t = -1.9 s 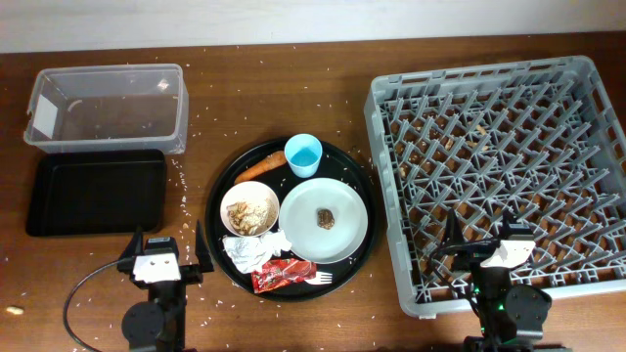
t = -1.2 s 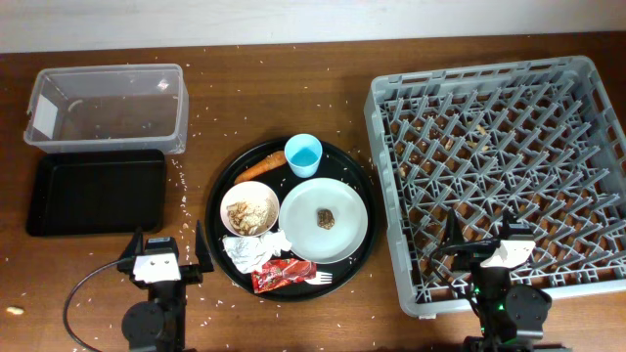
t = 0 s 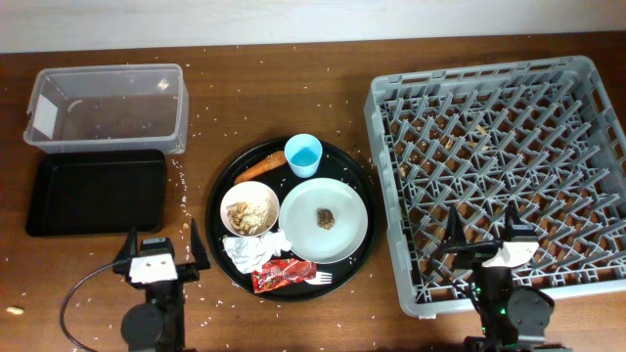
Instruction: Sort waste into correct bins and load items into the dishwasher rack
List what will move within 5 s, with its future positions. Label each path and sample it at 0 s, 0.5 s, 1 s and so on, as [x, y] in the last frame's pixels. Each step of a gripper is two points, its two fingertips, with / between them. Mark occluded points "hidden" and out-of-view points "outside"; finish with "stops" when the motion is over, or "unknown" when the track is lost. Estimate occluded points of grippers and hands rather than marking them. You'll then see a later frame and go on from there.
blue cup: [303, 155] [303, 155] [303, 155] [303, 155] [303, 155] [307, 137] [313, 107] [317, 79] [360, 74] [430, 84] [437, 139]
robot's left gripper: [136, 229]/[191, 221] [108, 190]/[171, 182] [128, 95]/[186, 97] [210, 79]/[254, 89] [284, 135]/[301, 140] [286, 146]/[286, 146] [297, 84]/[297, 84] [301, 79]/[301, 79] [297, 85]/[301, 83] [237, 99]/[250, 99] [230, 104]/[243, 105]
robot's right gripper: [455, 207]/[506, 208] [476, 166]/[538, 162] [452, 97]/[506, 87] [448, 102]/[500, 94] [440, 116]/[489, 111] [441, 117]/[485, 112] [359, 87]/[386, 70] [315, 98]/[328, 77] [345, 79]/[356, 67] [435, 99]/[462, 100] [425, 139]/[449, 142]

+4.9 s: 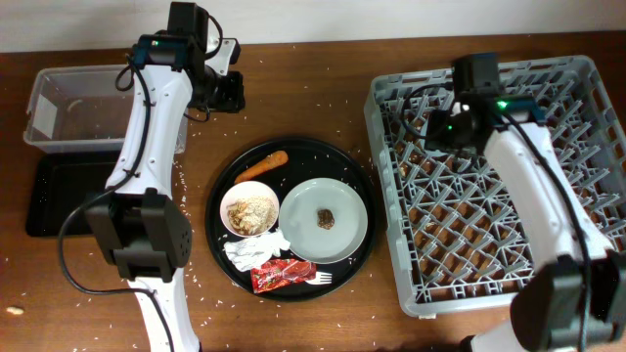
blue cup: [437, 136] [434, 150] stops
orange carrot: [261, 166] [261, 166] [261, 166] [261, 166] [248, 140] [145, 164] [90, 211] [90, 217] stops
pink bowl: [249, 208] [249, 208] [249, 208] [249, 208] [249, 212] [248, 214] [248, 214] [248, 214] [248, 214] [259, 199] [271, 182]
rice and food scraps: [250, 215] [250, 215] [250, 215] [250, 215] [250, 219] [249, 221] [249, 221] [249, 221] [249, 221] [261, 205] [274, 187]
crumpled white napkin: [255, 250] [255, 250] [255, 250] [255, 250] [256, 253] [257, 254] [257, 254] [257, 254] [257, 254] [258, 244] [258, 233]
white plastic fork: [293, 279] [293, 279] [293, 279] [293, 279] [293, 279] [293, 279] [293, 279] [293, 279] [293, 279] [289, 273] [284, 266]
robot's left gripper: [230, 104]/[243, 104] [230, 107]/[243, 107] [256, 134]/[273, 144] [260, 154]/[275, 166] [261, 166]/[264, 168] [117, 157]/[123, 155] [91, 223]/[94, 217] [115, 150]/[150, 138] [245, 169]/[272, 181] [233, 189]/[254, 196] [249, 176]/[251, 176]
robot's right gripper: [431, 137]/[456, 140] [412, 111]/[458, 119] [407, 91]/[456, 98] [406, 92]/[454, 99] [406, 93]/[454, 99] [405, 85]/[453, 92] [405, 85]/[453, 92] [405, 86]/[453, 92] [405, 93]/[454, 100] stops

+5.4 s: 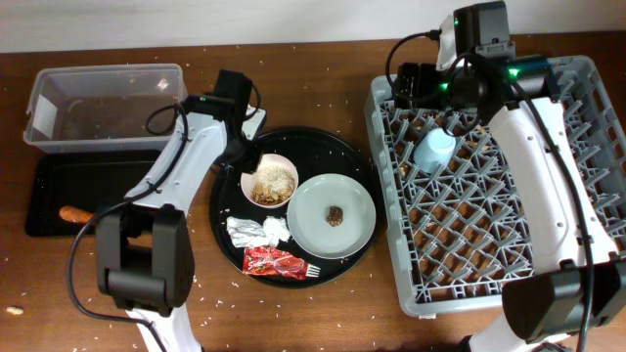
pink bowl: [269, 181] [269, 181] [269, 177] [256, 167] [207, 168] [151, 173] [120, 170] [111, 163] [120, 160] [130, 156] [169, 157]
rice and food scraps: [273, 186] [273, 186] [272, 181] [258, 171] [206, 173] [145, 181] [115, 189] [113, 200] [115, 200] stops
robot's left gripper: [236, 163]/[253, 167] [271, 171]/[283, 174] [292, 177]/[300, 180] [286, 176]/[286, 176] [180, 164]/[180, 164] [126, 161]/[126, 161] [109, 157]/[109, 157] [96, 152]/[96, 152] [90, 152]/[90, 152] [92, 156]/[92, 156] [201, 136]/[201, 136]
robot's right gripper: [394, 89]/[443, 94] [395, 94]/[443, 99] [395, 101]/[444, 105] stops

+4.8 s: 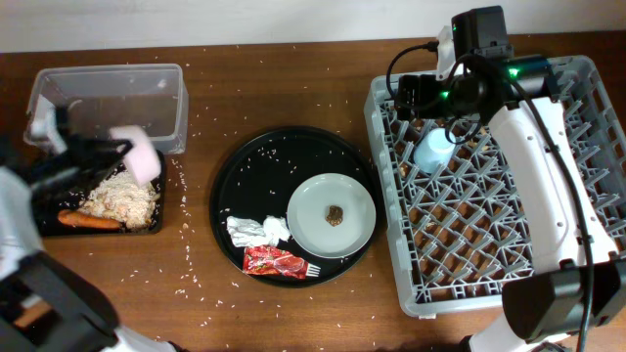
pink bowl: [136, 154] [218, 160] [250, 162] [249, 160] [248, 159] [236, 167] stops
grey plate: [331, 216] [329, 213] [329, 212] [329, 212] [328, 209] [319, 174] [173, 135] [46, 148] [103, 122] [223, 104] [308, 120]
brown food lump: [335, 215] [332, 213] [332, 212] [332, 212] [331, 208] [326, 180] [203, 149] [80, 163] [77, 179] [94, 187] [94, 187]
red wrapper: [275, 263] [273, 261] [273, 260] [273, 260] [275, 257] [289, 255] stops
white plastic fork: [283, 264] [281, 262] [281, 261] [281, 261] [282, 260] [295, 255] stops
robot's left gripper: [131, 145]/[131, 145] [271, 158]/[271, 158] [262, 152]/[286, 166] [297, 168]/[313, 187] [307, 178]/[307, 178] [287, 145]/[287, 145] [117, 114]/[117, 114] outside outside [218, 94]/[218, 94] [256, 113]/[256, 113]
robot's right gripper: [397, 103]/[446, 106] [397, 103]/[446, 106] [397, 104]/[446, 106] [397, 105]/[446, 107] [397, 105]/[446, 107] [397, 105]/[446, 107] [396, 105]/[445, 108] [396, 108]/[445, 110] [396, 109]/[445, 111] [368, 97]/[413, 97] [317, 109]/[350, 104]

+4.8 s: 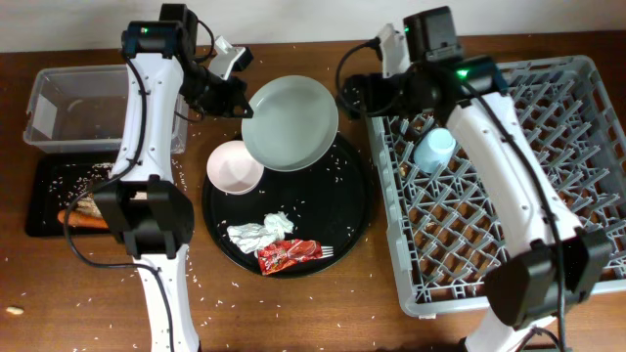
pink bowl: [236, 167] [236, 167] [236, 167] [236, 167] [236, 167] [236, 167] [236, 167] [236, 167] [255, 156] hidden hidden
grey plate: [290, 123] [335, 115] [379, 108] [464, 109] [475, 108] hidden [481, 108] stops
robot's left gripper: [253, 113]/[253, 113] [255, 112]/[255, 112] [239, 97]/[260, 99] [233, 86]/[255, 90] [233, 85]/[255, 89] [228, 92]/[251, 96] [190, 114]/[218, 115] [188, 111]/[216, 111] [188, 110]/[216, 110] [187, 108]/[217, 109] [186, 102]/[217, 103]
robot's right gripper: [335, 102]/[377, 99] [326, 109]/[332, 108] [432, 88]/[432, 88] [555, 78]/[555, 78] [515, 89]/[530, 83] [445, 56]/[503, 44] [290, 119]/[314, 118] [256, 153]/[271, 152] [266, 162]/[266, 162] [410, 94]/[411, 94] [466, 63]/[466, 63]

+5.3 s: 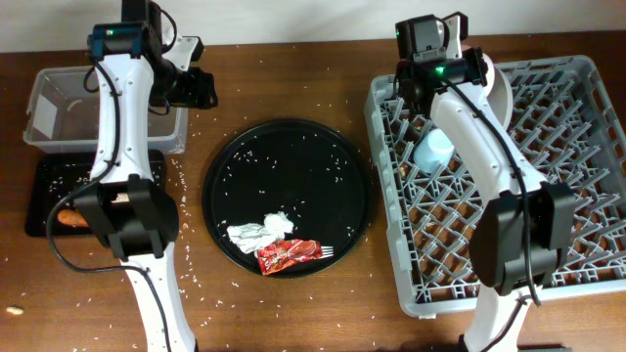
pink bowl: [475, 74] [446, 94] [433, 101] [421, 108] stops
crumpled white napkin: [260, 233] [260, 233] [260, 233] [260, 233] hidden hidden hidden [117, 110] stops
red wrapper: [289, 255] [289, 255] [289, 255] [289, 255] [289, 253] [291, 249] [292, 245] [292, 244] [290, 241] [260, 200] [196, 111]
robot's left gripper: [186, 102]/[217, 103] [185, 101]/[218, 102] [183, 101]/[220, 102] [220, 137]/[253, 146] [261, 222]/[288, 242] [269, 184]/[269, 184] [111, 68]/[159, 68] [229, 160]/[266, 179] [280, 221]/[304, 254] [287, 231]/[287, 231] [162, 76]/[162, 76]
robot's right gripper: [483, 68]/[483, 67] [445, 84]/[455, 79] [413, 62]/[461, 41] [397, 75]/[448, 64] [409, 79]/[460, 73] [409, 80]/[460, 74] [409, 80]/[460, 75] [409, 81]/[460, 75] [410, 90]/[462, 84] stops

